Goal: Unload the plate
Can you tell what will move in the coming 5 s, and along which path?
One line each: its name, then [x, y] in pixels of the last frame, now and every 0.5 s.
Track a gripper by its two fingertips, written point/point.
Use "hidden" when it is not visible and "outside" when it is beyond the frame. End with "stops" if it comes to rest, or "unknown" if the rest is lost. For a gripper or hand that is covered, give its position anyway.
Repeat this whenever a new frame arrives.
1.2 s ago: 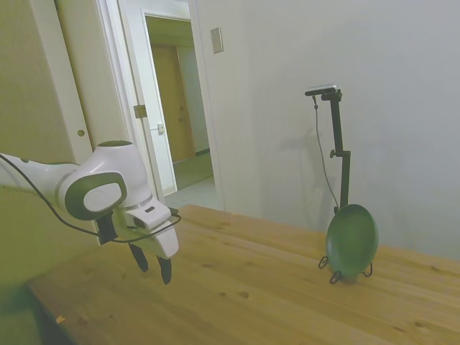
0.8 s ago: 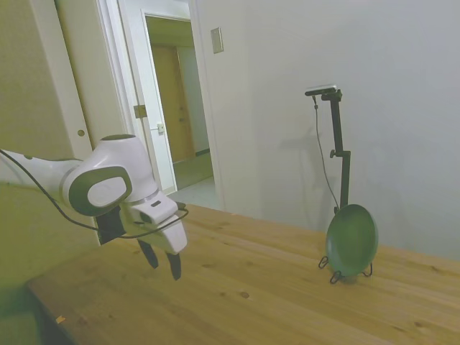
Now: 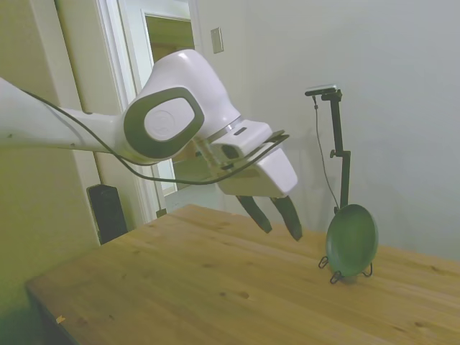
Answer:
green plate: [351, 240] [351, 240] [351, 240] [351, 240] [351, 240] [351, 240] [352, 240] [354, 242] [356, 240] [344, 222] [302, 203]
gripper: [297, 235]/[270, 229] [337, 222]/[306, 214] [387, 226]/[353, 215] [402, 235]/[368, 225] [403, 240]/[370, 231] [395, 240]/[363, 231] [396, 239]/[370, 233] [394, 242]/[378, 239] [386, 244]/[385, 244] [378, 223]/[378, 223] [320, 192]/[320, 192]

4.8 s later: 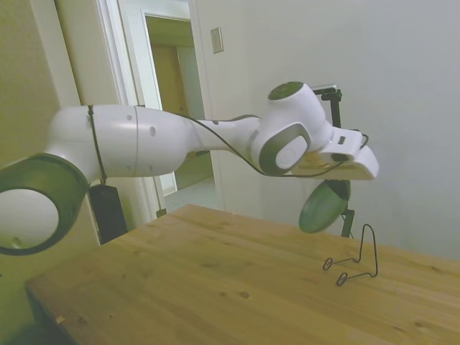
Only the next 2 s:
green plate: [325, 203] [268, 203] [266, 227] [265, 251] [264, 265]
gripper: [350, 198]/[350, 198] [286, 205]/[286, 205] [282, 252]/[282, 252] [288, 275]/[288, 275] [290, 275]/[287, 273]

